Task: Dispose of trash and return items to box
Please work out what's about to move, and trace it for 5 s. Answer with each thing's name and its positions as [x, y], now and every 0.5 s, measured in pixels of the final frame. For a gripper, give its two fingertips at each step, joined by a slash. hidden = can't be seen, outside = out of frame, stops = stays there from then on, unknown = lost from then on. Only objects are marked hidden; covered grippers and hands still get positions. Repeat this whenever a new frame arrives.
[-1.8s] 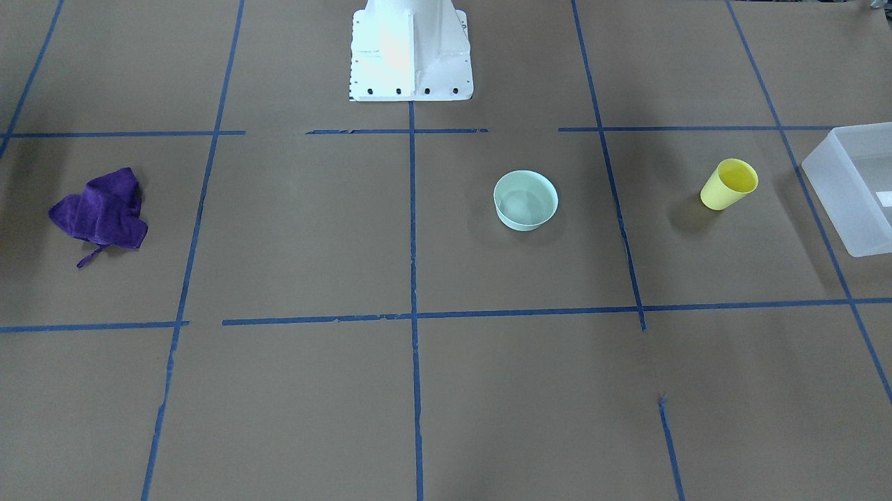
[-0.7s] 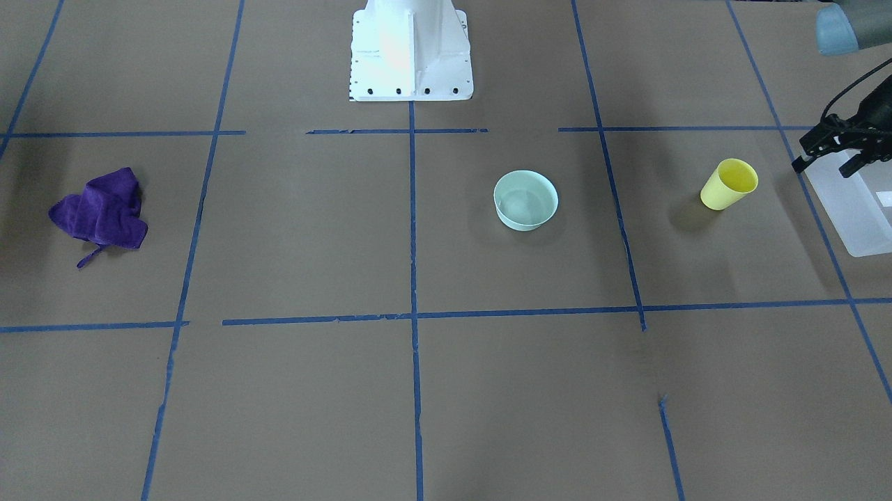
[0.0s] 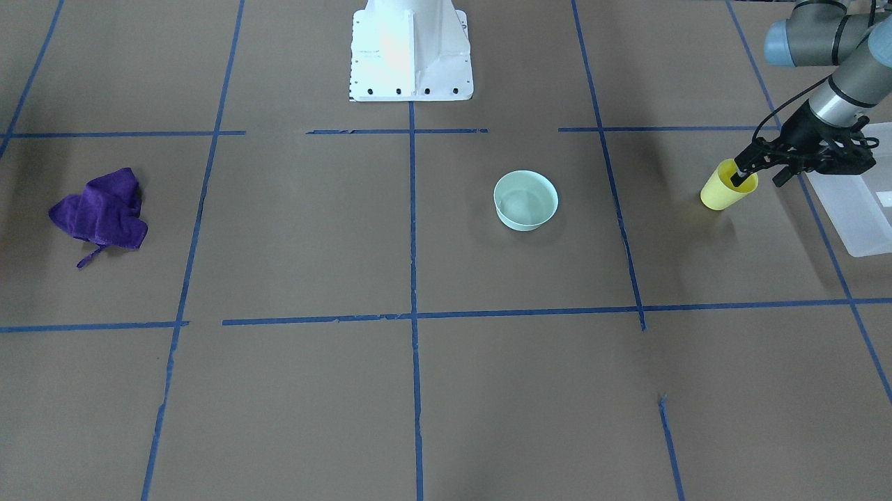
yellow cup: [729, 184] [729, 184] [770, 186] [815, 188] [860, 190] hidden hidden hidden hidden hidden hidden
purple cloth: [100, 213] [100, 213] [100, 213] [100, 213] [100, 213] [100, 213] [100, 213] [101, 212] [84, 213] [31, 215] [1, 217]
robot's left gripper: [773, 184]/[734, 183] [755, 186]/[725, 185] [737, 186]/[736, 186] [754, 179]/[752, 179] [877, 192]/[875, 192] outside outside outside outside outside outside
robot's right gripper: outside outside outside outside outside [79, 202]/[28, 210] [125, 195]/[77, 203] [129, 197]/[91, 203] [101, 197]/[95, 198] [43, 176]/[36, 177] outside

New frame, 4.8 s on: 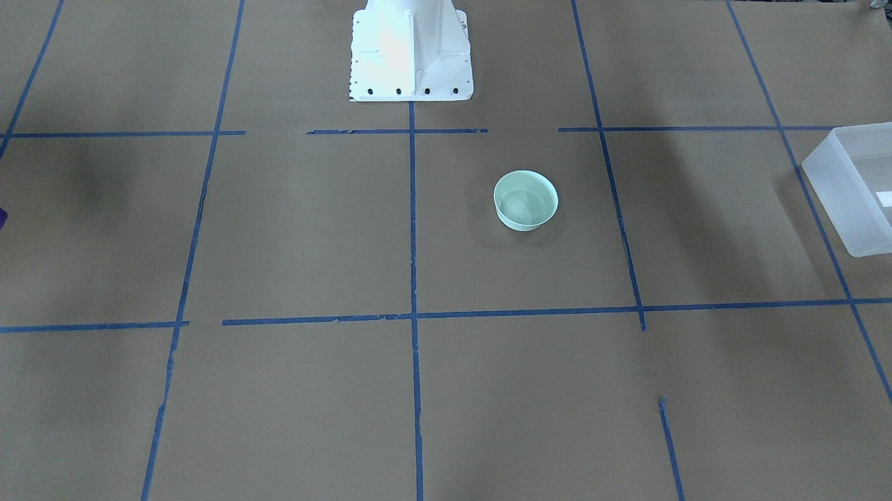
robot's left gripper: outside outside outside outside/[888, 186] outside/[887, 181] outside outside/[877, 179] [849, 194]/[796, 185] [723, 185]/[676, 179] [620, 182]/[577, 183] [577, 192]/[537, 197]

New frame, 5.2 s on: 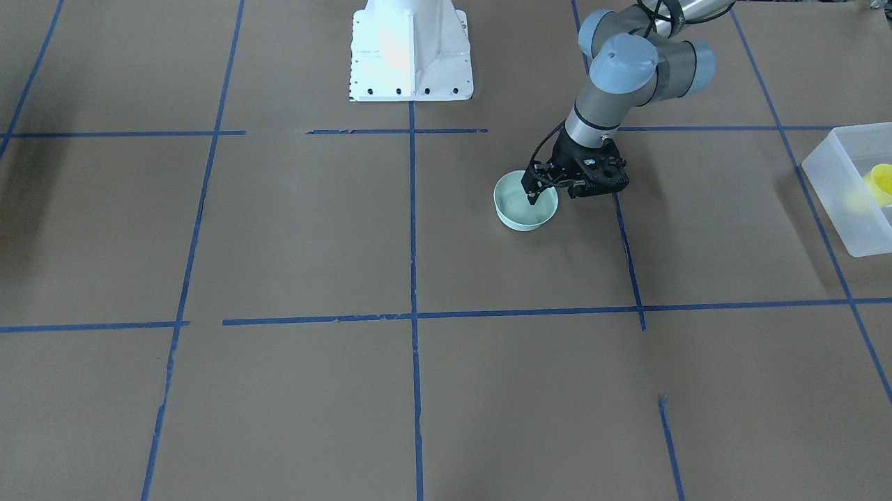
pale green bowl: [525, 200] [525, 200] [528, 196] [597, 212] [644, 224] hidden hidden hidden hidden hidden hidden
robot's left gripper: [570, 196]/[531, 201] [559, 200]/[540, 203] [551, 196]/[550, 196] [618, 212]/[616, 212] [722, 232]/[720, 232] [877, 238]/[874, 238] outside outside outside outside outside

